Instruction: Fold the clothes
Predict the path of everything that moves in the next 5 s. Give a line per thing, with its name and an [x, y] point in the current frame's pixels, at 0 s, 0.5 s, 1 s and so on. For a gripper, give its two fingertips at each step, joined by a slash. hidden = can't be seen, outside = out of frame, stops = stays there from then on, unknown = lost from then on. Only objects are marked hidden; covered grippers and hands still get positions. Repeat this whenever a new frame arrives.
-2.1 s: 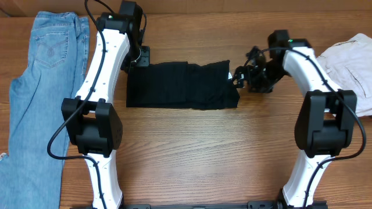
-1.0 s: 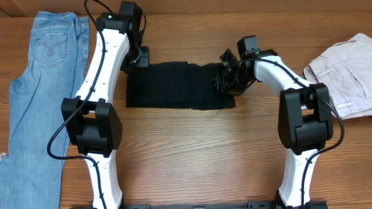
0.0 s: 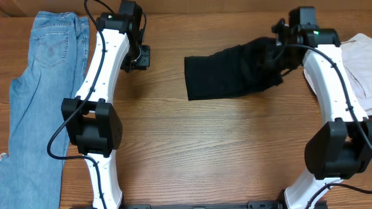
black garment: [234, 71] [219, 71] [208, 78] [206, 78] [206, 77] [204, 76] [202, 75] [201, 75] [200, 75] [209, 74] [199, 83]
robot's left gripper: [133, 68]/[142, 68] [134, 67]/[143, 67] [135, 68]/[144, 67] [135, 68]/[144, 67] [135, 67]/[144, 67] [135, 67]/[144, 67] [135, 66]/[147, 65] [154, 56]/[165, 57] [154, 59]/[165, 59] [153, 61]/[164, 61] [151, 61]/[162, 61]
robot's right gripper: [262, 62]/[262, 62] [233, 60]/[234, 60] [205, 77]/[207, 77] [198, 83]/[200, 82] [193, 70]/[195, 70] [186, 76]/[191, 75] [184, 71]/[196, 67] [206, 69]/[220, 66] [197, 78]/[208, 75] [210, 72]/[221, 72] [193, 84]/[205, 88]

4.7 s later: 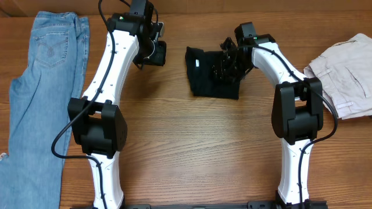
black garment: [213, 74] [190, 89] [190, 89] [190, 89] [190, 89] [189, 89] [186, 88] [177, 86] [167, 84] stops
robot's left gripper: [152, 61]/[163, 61] [151, 61]/[163, 62] [173, 58]/[181, 59] [191, 69]/[199, 71] [196, 63]/[204, 64] [221, 93]/[229, 94] [205, 115]/[212, 114] [157, 109]/[161, 106] [142, 102]/[146, 99] [145, 95]/[149, 91] [155, 112]/[160, 107]
robot's right gripper: [210, 78]/[222, 80] [185, 89]/[198, 92] [224, 56]/[240, 57] [253, 57]/[271, 60] [253, 59]/[271, 62] [253, 60]/[271, 62] [253, 61]/[271, 63] [253, 60]/[272, 62] [229, 57]/[252, 53] [204, 76]/[220, 66] [193, 81]/[207, 69]

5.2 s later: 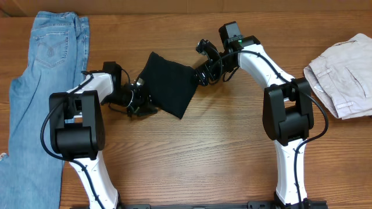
black garment: [167, 84] [172, 85] [176, 86] [177, 86] [177, 86] [173, 86] [169, 86] [165, 86] [165, 87] [165, 87] [239, 79]
robot's left gripper: [157, 110]/[161, 105] [154, 105]/[158, 99] [137, 93]/[141, 87] [136, 95]/[142, 87] [151, 93]/[161, 86] [158, 93]/[162, 91] [149, 92]/[150, 92] [148, 93]/[148, 93] [147, 94]/[148, 94] [146, 99]/[149, 97] [134, 72]/[144, 67]
robot's right gripper: [192, 81]/[206, 70] [191, 87]/[193, 86] [191, 110]/[205, 107] [204, 84]/[222, 82] [199, 81]/[216, 78] [198, 81]/[216, 77] [189, 87]/[204, 84] [179, 86]/[193, 85] [172, 94]/[179, 93] [178, 93]/[178, 93] [233, 61]/[235, 61]

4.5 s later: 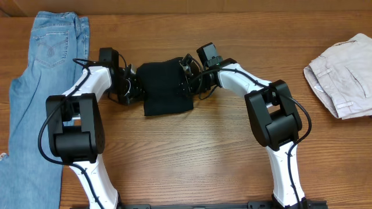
black garment: [165, 87] [239, 79] [312, 71] [369, 63] [362, 53] [359, 46] [360, 76] [357, 77] [359, 77] stops
robot's left gripper: [146, 99]/[149, 97] [134, 72]/[144, 67] [141, 76]/[151, 71] [144, 77]/[154, 72] [142, 78]/[153, 74] stops
robot's right gripper: [178, 93]/[178, 93] [233, 61]/[235, 61] [353, 32]/[354, 33] outside outside outside [370, 82]/[371, 83] [360, 82]/outside outside outside [369, 83]/[369, 83]

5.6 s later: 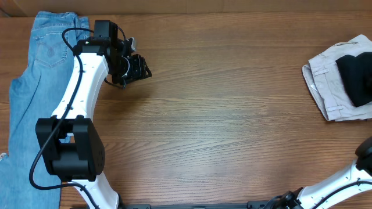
robot's left gripper: [138, 78]/[150, 74] [128, 67]/[145, 64] [119, 54]/[149, 55] [113, 69]/[144, 70] [104, 83]/[139, 85] [99, 108]/[134, 111] [101, 117]/[135, 120] stops
robot's right gripper: [369, 70]/outside [340, 8]/[355, 14] [288, 25]/[318, 30] [290, 47]/[321, 55] [300, 74]/[336, 83] [287, 124]/[320, 132] [285, 129]/[318, 137] [290, 132]/[324, 142] [286, 130]/[320, 133] [264, 117]/[297, 110] [258, 121]/[288, 115]

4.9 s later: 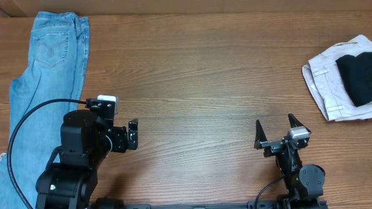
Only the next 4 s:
robot's left gripper: [101, 118]/[135, 120] [101, 118]/[135, 120] [96, 126]/[131, 128] [104, 126]/[136, 129] [111, 121]/[141, 125] stops

